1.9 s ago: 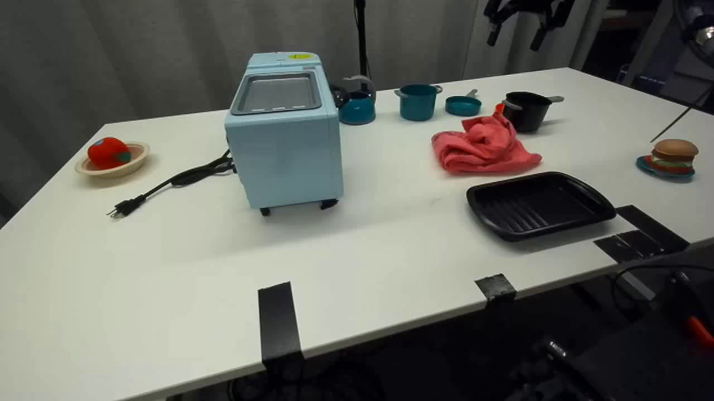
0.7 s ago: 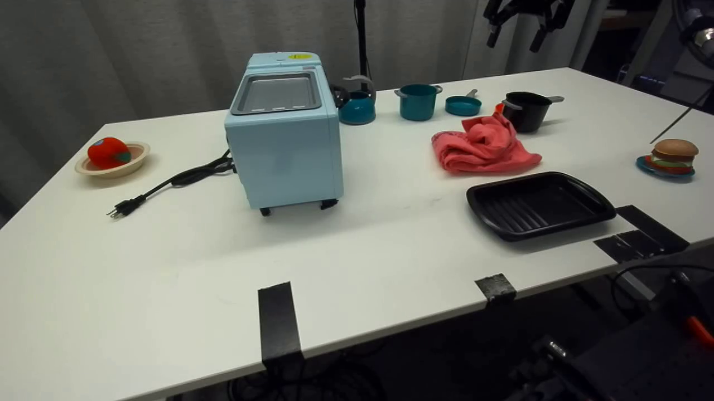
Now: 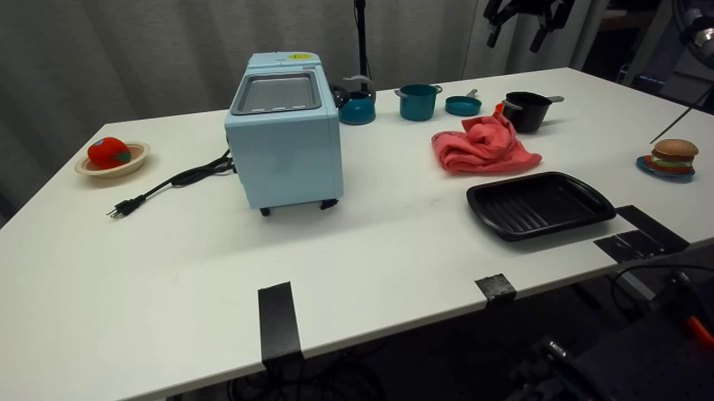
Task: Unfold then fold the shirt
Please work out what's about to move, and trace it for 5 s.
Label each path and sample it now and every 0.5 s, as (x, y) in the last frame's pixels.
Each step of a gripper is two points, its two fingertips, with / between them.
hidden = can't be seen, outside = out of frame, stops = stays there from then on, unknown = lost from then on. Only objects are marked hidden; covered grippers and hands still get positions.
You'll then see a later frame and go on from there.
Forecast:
coral red shirt: (484, 148) (484, 148) (484, 148) (484, 148) (484, 149) (484, 149) (483, 146) (474, 137) (459, 133) (448, 136) (442, 143)
gripper: (533, 51)/(493, 48) (533, 52)/(493, 48) (524, 56)/(486, 53) (517, 86)/(482, 85) (519, 124)/(484, 125) (511, 138)/(490, 139) (494, 125)/(488, 126) (467, 96)/(462, 97) (429, 85)/(423, 86) (403, 98)/(398, 99) (383, 98)/(378, 99)

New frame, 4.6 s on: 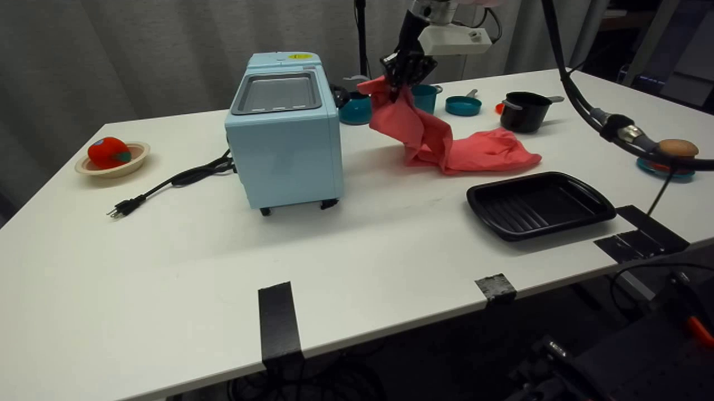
coral red shirt: (446, 137) (441, 144) (435, 152) stops
gripper: (398, 99)/(393, 100) (382, 98)/(377, 98) (393, 88)/(372, 86) (407, 83)/(377, 81) (427, 98)/(398, 99) (466, 92)/(435, 96) (501, 88)/(469, 91) (512, 101)/(480, 105) (510, 127)/(479, 130) (509, 141)/(480, 144) (495, 139)/(483, 140)

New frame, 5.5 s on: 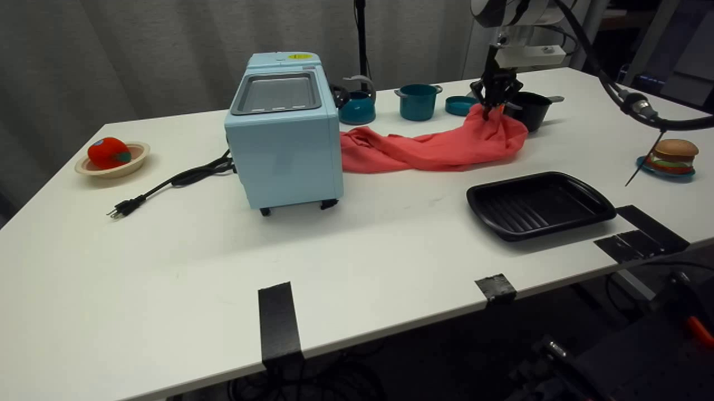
coral red shirt: (437, 146) (469, 129) (477, 120) (454, 122) (434, 125) (419, 137) (414, 141) stops
gripper: (490, 118)/(487, 118) (516, 83)/(513, 84) (518, 64)/(515, 64) (464, 61)/(461, 62) (429, 67)/(426, 67) (413, 72)/(402, 72) (406, 62)/(377, 62) (434, 62)/(401, 63) (472, 59)/(437, 62) (496, 56)/(457, 59) (501, 55)/(462, 58)

